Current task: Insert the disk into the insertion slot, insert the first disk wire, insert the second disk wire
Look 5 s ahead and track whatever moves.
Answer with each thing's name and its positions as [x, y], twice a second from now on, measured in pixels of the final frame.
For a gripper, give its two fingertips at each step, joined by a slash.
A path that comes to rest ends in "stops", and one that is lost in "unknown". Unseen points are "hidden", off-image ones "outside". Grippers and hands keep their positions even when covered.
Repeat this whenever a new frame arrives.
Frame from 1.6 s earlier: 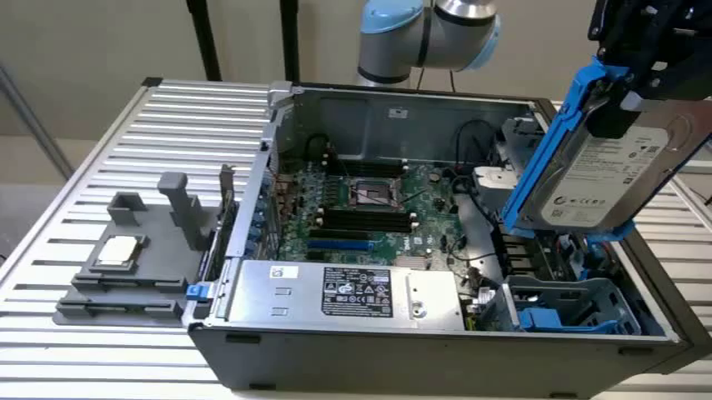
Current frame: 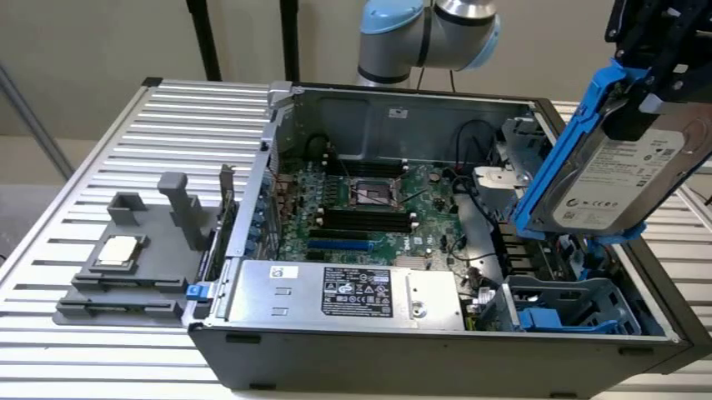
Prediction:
hard drive in blue caddy: [624, 168] [629, 182] [635, 197] [640, 212] [645, 227] [637, 235] [629, 243] [625, 244] [623, 244] stops
gripper: [606, 114]/[621, 132] [621, 123]/[638, 142] [629, 143]/[647, 164] [638, 165]/[657, 189] [637, 177]/[655, 201] [629, 186]/[647, 210] [622, 193]/[638, 217] [616, 197]/[632, 221] [612, 196]/[627, 219] stops

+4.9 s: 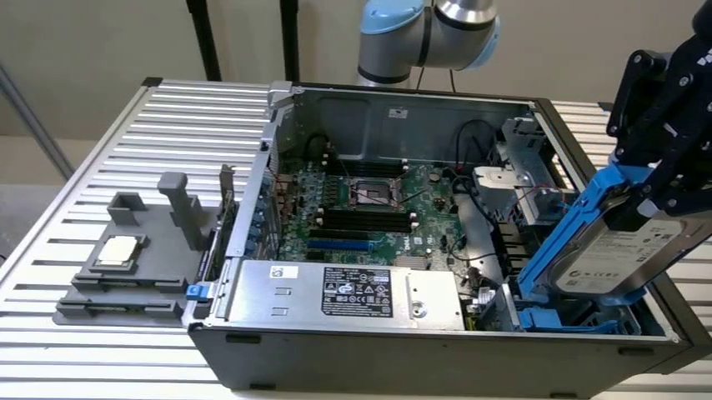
hard drive in blue caddy: [619, 244] [620, 248] [621, 251] [622, 254] [619, 254] [615, 253] [612, 253] stops
gripper: [609, 198]/[623, 220] [614, 202]/[629, 225] [616, 205]/[630, 229] [613, 205]/[628, 229] [612, 208]/[626, 233] [608, 208]/[622, 233] [606, 208]/[621, 233] [605, 208]/[619, 233] [604, 209]/[618, 233] stops

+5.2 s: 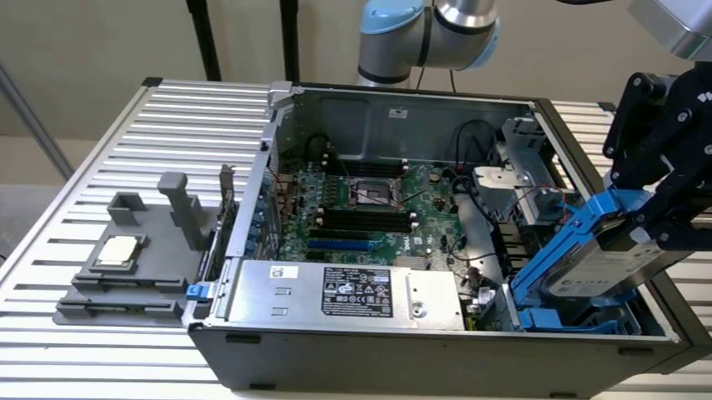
hard drive in blue caddy: [609, 257] [608, 259] [606, 260] [605, 261] [604, 263] [603, 264] [602, 266] [601, 267] [600, 267] [597, 265] [595, 263]
gripper: [604, 215]/[618, 240] [604, 217]/[618, 242] [603, 218]/[617, 244] [602, 220]/[615, 245] [601, 222]/[613, 247] [599, 224]/[611, 250] [597, 227]/[609, 252] [596, 228]/[608, 253] [594, 228]/[606, 254] [591, 226]/[603, 250] [587, 221]/[599, 246]

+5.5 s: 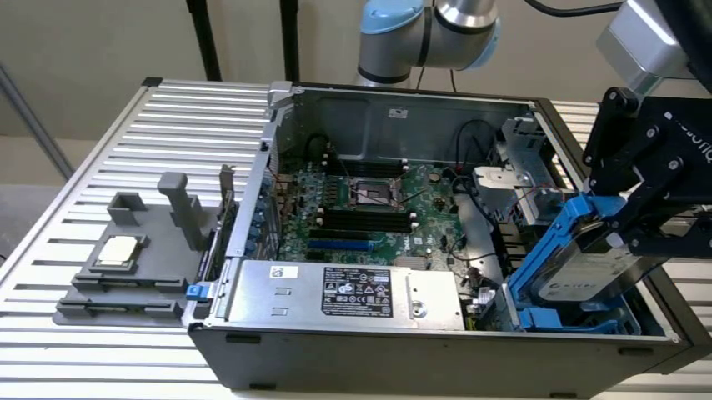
hard drive in blue caddy: [593, 261] [592, 260] [592, 260] [565, 300] [550, 323] stops

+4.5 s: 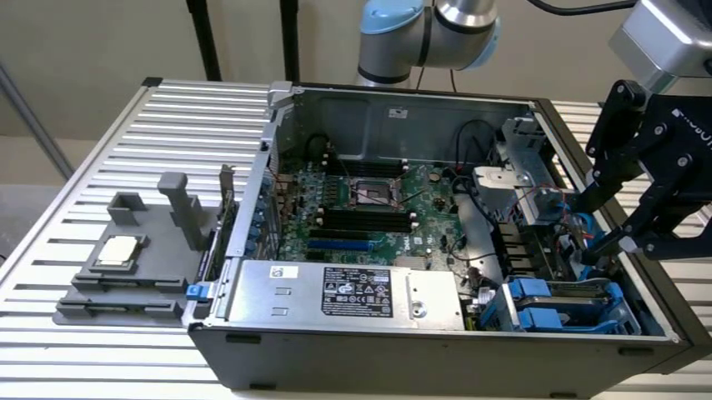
gripper: [588, 208]/[609, 247] [588, 209]/[608, 246] [610, 218]/[623, 241] [630, 224]/[644, 247] [640, 230]/[653, 251] [634, 235]/[647, 256] [626, 239]/[639, 260] [617, 243]/[628, 264] [605, 243]/[616, 264] [593, 241]/[603, 261] [585, 239]/[596, 259]

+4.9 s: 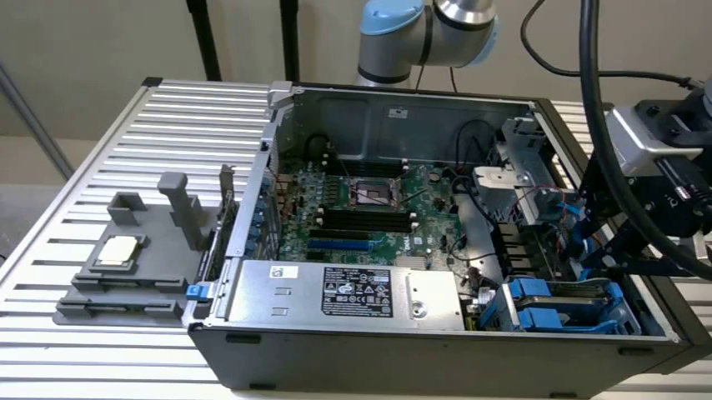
gripper: [586, 239]/[597, 259] [581, 236]/[595, 262] [583, 243]/[598, 270] [592, 254]/[607, 282] [602, 261]/[618, 290] [609, 263]/[625, 292] [609, 262]/[625, 291] [607, 260]/[623, 289] stops

